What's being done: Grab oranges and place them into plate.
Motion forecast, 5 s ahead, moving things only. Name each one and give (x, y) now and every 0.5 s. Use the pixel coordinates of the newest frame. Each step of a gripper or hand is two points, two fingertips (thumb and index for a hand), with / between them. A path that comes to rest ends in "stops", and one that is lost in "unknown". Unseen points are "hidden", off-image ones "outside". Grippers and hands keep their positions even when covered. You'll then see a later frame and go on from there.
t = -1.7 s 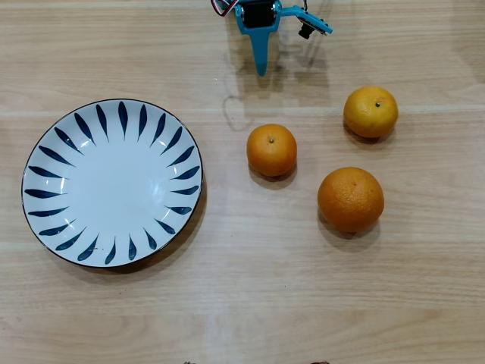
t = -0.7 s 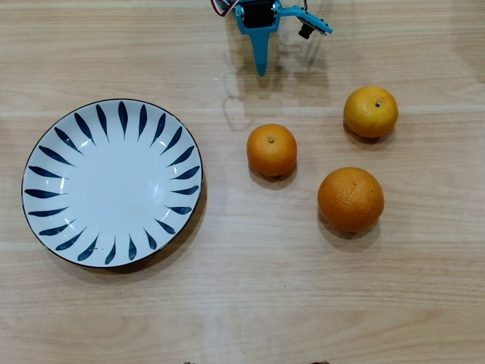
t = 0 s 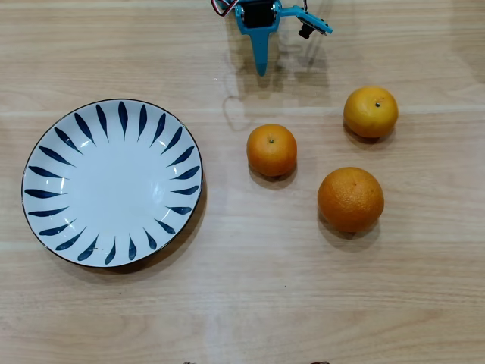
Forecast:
small orange mandarin: (271, 150) (271, 150) (271, 150) (271, 150) (271, 150) (271, 150) (271, 150) (271, 149) (271, 149) (219, 142) (168, 135)
gripper: (260, 77)/(260, 77) (261, 65)/(261, 65) (273, 72)/(273, 73) (268, 108)/(268, 108) (273, 97)/(271, 135) (276, 104)/(267, 157) (276, 123)/(267, 174) (275, 127)/(267, 173) (275, 131)/(269, 153) (250, 125)/(239, 146) (165, 141)/(145, 154)

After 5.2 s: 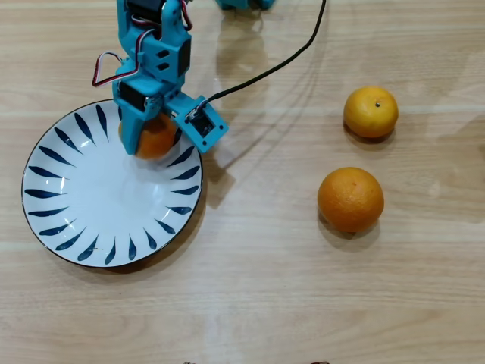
small orange mandarin: (148, 133) (148, 137) (148, 142) stops
gripper: (162, 134)/(143, 147) (166, 124)/(115, 161) (234, 77)/(206, 121) (324, 45)/(319, 95) (371, 58)/(342, 99) (412, 86)/(370, 115) (410, 97)/(366, 125) (393, 91)/(343, 109) (406, 93)/(356, 109) (403, 95)/(365, 107) (400, 98)/(374, 106)

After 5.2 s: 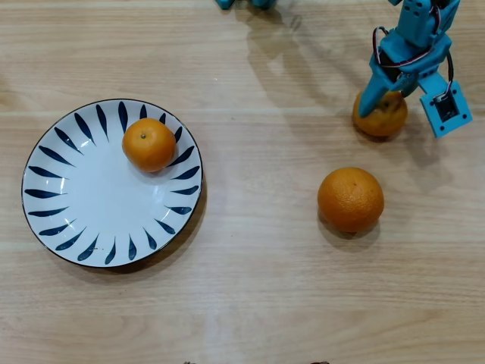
yellowish mandarin: (380, 111) (380, 110) (380, 110) (380, 110) (380, 110) (353, 122) (311, 158) (272, 226) (255, 231) (262, 228) (263, 229)
gripper: (401, 98)/(371, 109) (384, 90)/(341, 109) (422, 73)/(370, 98) (406, 113)/(353, 131) (394, 119)/(355, 131) (390, 122)/(357, 133) (285, 125)/(256, 149) (222, 127)/(193, 147) (282, 166)/(254, 191) (285, 204)/(257, 231) (278, 213)/(249, 237)

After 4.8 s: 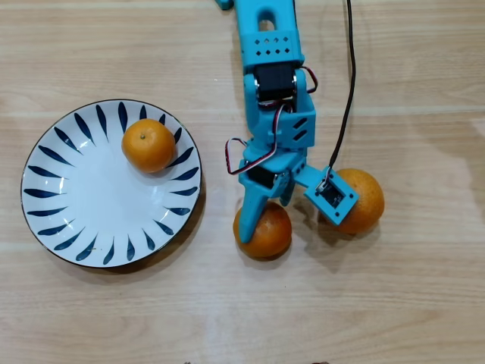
yellowish mandarin: (262, 229) (264, 228) (258, 155) (198, 172) (149, 195) (145, 202) (152, 196) stops
large orange: (352, 201) (349, 206) (349, 206) (349, 206) (349, 206) (349, 206) (349, 206) (349, 206) (349, 206) (349, 209) (349, 215)
gripper: (282, 209)/(252, 234) (276, 215)/(258, 231) (272, 143)/(253, 159) (238, 147)/(219, 162) (164, 191)/(142, 205) (176, 179)/(126, 209) (308, 131)/(295, 152) (383, 154)/(361, 180) (388, 177)/(348, 210) (369, 190)/(324, 216) (362, 198)/(314, 218)

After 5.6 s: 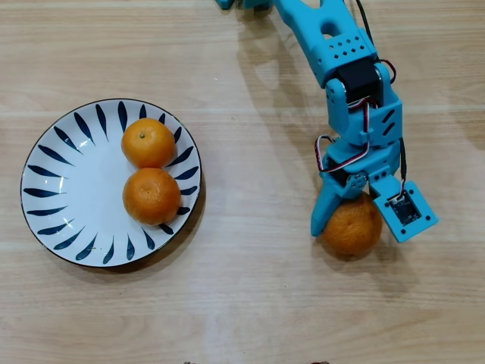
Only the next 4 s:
large orange: (349, 223) (278, 194) (201, 164) (70, 132) (50, 162) (54, 190) (62, 199) (56, 191) (55, 190)
human hand: outside outside outside outside (433, 89)/(440, 109) (465, 70)/(473, 92) outside outside outside
gripper: (371, 217)/(334, 232) (358, 207)/(323, 224) (218, 161)/(180, 177) (82, 143)/(35, 150) (67, 170)/(24, 178) (81, 159)/(15, 169) (123, 113)/(116, 113) (243, 93)/(243, 93) (253, 84)/(253, 85)

